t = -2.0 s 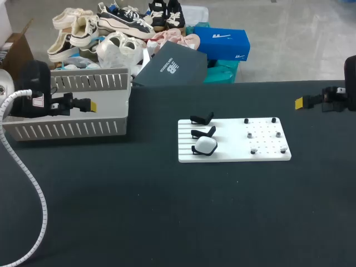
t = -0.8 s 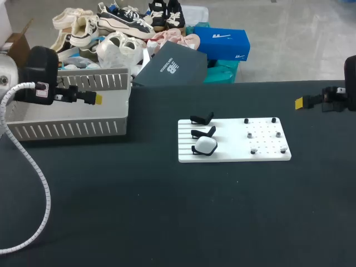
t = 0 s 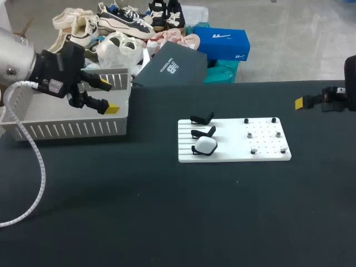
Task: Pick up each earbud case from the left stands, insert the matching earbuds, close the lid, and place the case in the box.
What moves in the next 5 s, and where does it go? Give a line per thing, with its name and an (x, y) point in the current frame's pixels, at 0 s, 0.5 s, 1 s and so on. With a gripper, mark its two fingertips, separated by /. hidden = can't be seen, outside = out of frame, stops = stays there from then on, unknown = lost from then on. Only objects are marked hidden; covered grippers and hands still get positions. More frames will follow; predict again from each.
robot's left gripper: (110, 89)/(118, 110) (140, 100)/(141, 122) (162, 108)/(164, 129) (176, 119)/(179, 141) (187, 128)/(189, 147) (191, 134)/(192, 149) (194, 138)/(195, 150) (199, 140)/(200, 151) (202, 142)/(202, 151) (202, 143)/(203, 152) (203, 145)/(204, 151)

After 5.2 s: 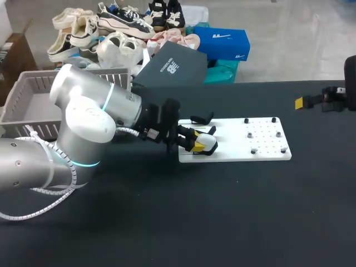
white earbud case: (205, 142) (206, 132) (210, 123) (215, 124) (221, 130) (222, 129) (222, 129) (228, 128) (235, 126) (239, 126) (238, 127)
robot's left gripper: (203, 142)/(203, 148) (201, 131)/(201, 137) (208, 124)/(208, 130) (213, 124)/(213, 131) (220, 129)/(220, 137) (221, 128)/(221, 136) (221, 128)/(221, 136) (222, 127)/(222, 135) (235, 124)/(235, 132) (237, 124)/(237, 132) (237, 127)/(237, 134)

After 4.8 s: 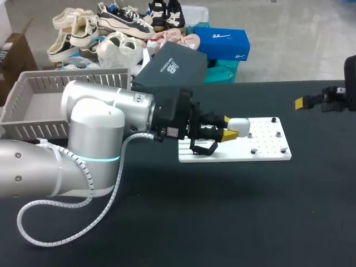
robot's right gripper: (298, 106)/(323, 108) (294, 116)/(317, 110) (286, 132)/(309, 122) (269, 142)/(291, 129) (250, 141)/(273, 128) (241, 139)/(266, 126) (238, 136)/(263, 123) (238, 133)/(264, 121) (239, 132)/(265, 120) (238, 125)/(264, 113) (252, 116)/(278, 104)

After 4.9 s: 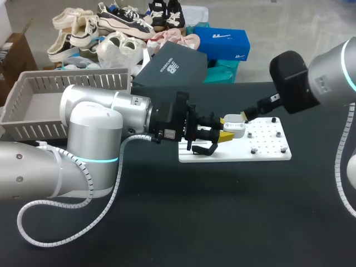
robot's right gripper: (245, 116)/(271, 104) (279, 129)/(306, 118) (284, 146)/(313, 132) (276, 151)/(306, 137) (279, 152)/(299, 142) (280, 149)/(294, 142) (280, 151)/(294, 144) (280, 152)/(292, 146) (282, 152)/(291, 147) stops

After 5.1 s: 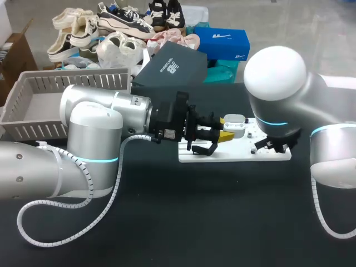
white earbud: (285, 147) (286, 143) hidden hidden hidden hidden hidden hidden hidden (250, 113) (250, 111)
robot's right gripper: (284, 149)/(289, 146) (287, 137)/(293, 135) (289, 123)/(295, 121) (273, 128)/(279, 124) (260, 123)/(265, 119) (258, 117)/(264, 114) (259, 120)/(265, 116) (248, 121)/(254, 119) (240, 122)/(247, 119) (249, 114)/(256, 113) (250, 112)/(256, 112)

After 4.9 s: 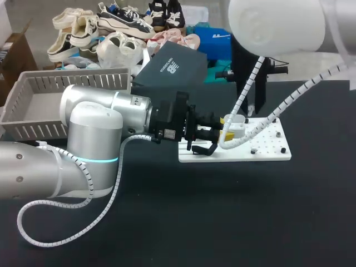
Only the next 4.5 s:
white earbud: (251, 110) (247, 116) (248, 111) (248, 112) (248, 113) (241, 113) (239, 117) (238, 120) (237, 122) (237, 123)
robot's right gripper: (250, 112)/(257, 112) (247, 117)/(253, 117) (247, 113)/(254, 114) (246, 115)/(253, 116) (249, 114)/(255, 116) (242, 115)/(248, 117) (241, 119)/(247, 120) (240, 122)/(246, 123) (240, 123)/(246, 124) (240, 125)/(246, 126)

